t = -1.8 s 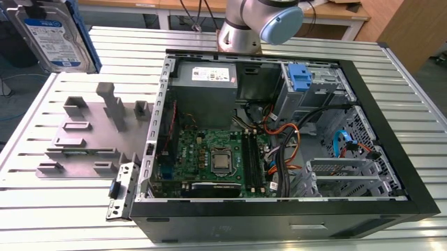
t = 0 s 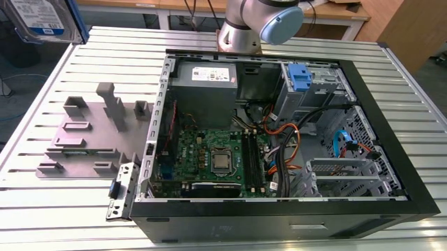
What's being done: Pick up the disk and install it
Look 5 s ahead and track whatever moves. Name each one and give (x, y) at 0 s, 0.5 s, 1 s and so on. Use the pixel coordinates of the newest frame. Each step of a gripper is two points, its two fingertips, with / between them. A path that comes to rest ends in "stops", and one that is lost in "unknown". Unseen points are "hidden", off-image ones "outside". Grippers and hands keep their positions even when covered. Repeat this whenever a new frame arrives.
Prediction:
hard disk in blue caddy: (37, 7) (36, 5) (36, 2) (36, 1) (36, 1) (39, 1) (42, 1) (46, 1) (49, 1) (53, 1) (57, 1)

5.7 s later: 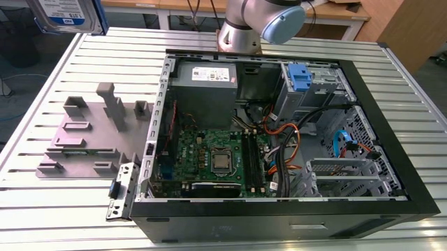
hard disk in blue caddy: (62, 1) (65, 1) (69, 1) (73, 1) (78, 1) (80, 1) (80, 1) (83, 1) (88, 1) (93, 1) (99, 2)

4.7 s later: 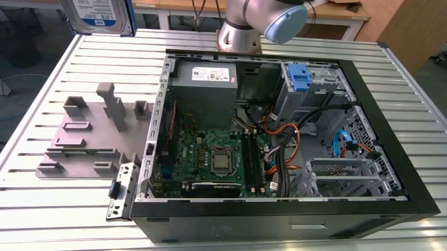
hard disk in blue caddy: (95, 1) (101, 2) (108, 2) (114, 3) (125, 4) (137, 5) (149, 5) (161, 7) (173, 9) (185, 11) (197, 13)

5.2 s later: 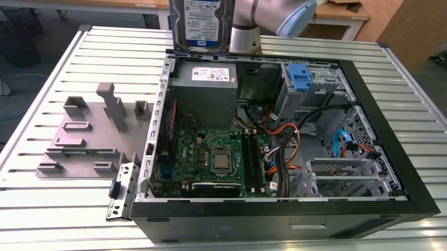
hard disk in blue caddy: (202, 14) (207, 15) (212, 16) (214, 17) (215, 18) (215, 19) (216, 20) (216, 20) (216, 21) (218, 21) (222, 21)

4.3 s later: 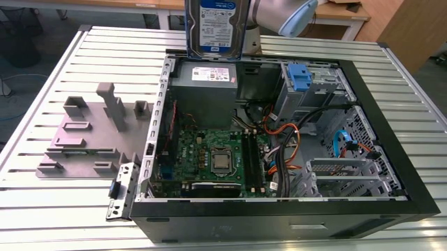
hard disk in blue caddy: (217, 21) (220, 21) (225, 21) (231, 22) (237, 23) (243, 24) (249, 24) (254, 25) (257, 25) (259, 26) (261, 26)
robot gripper: outside outside (227, 1)/(227, 0) (234, 2)/(233, 0) (240, 2)/(240, 0) (248, 3)/(247, 0) (254, 3)/(253, 0) (260, 4)/(259, 0) (264, 4)/(262, 0) (266, 5)/(264, 0) (268, 5)/(266, 0)

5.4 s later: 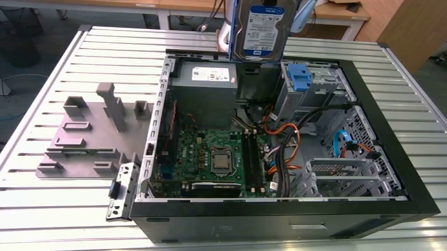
hard disk in blue caddy: (263, 27) (264, 28) (265, 30) (265, 33) (266, 35) (267, 38) (268, 40) (269, 42) (270, 44) (270, 47) (271, 48)
robot gripper: (270, 6)/(268, 1) (271, 7)/(269, 2) (271, 9)/(270, 3) (273, 12)/(271, 6) (274, 14)/(271, 9) (274, 17)/(272, 11) (275, 20)/(273, 14) (277, 22)/(275, 16) (277, 24)/(275, 19) (278, 27)/(275, 21) (278, 29)/(276, 23)

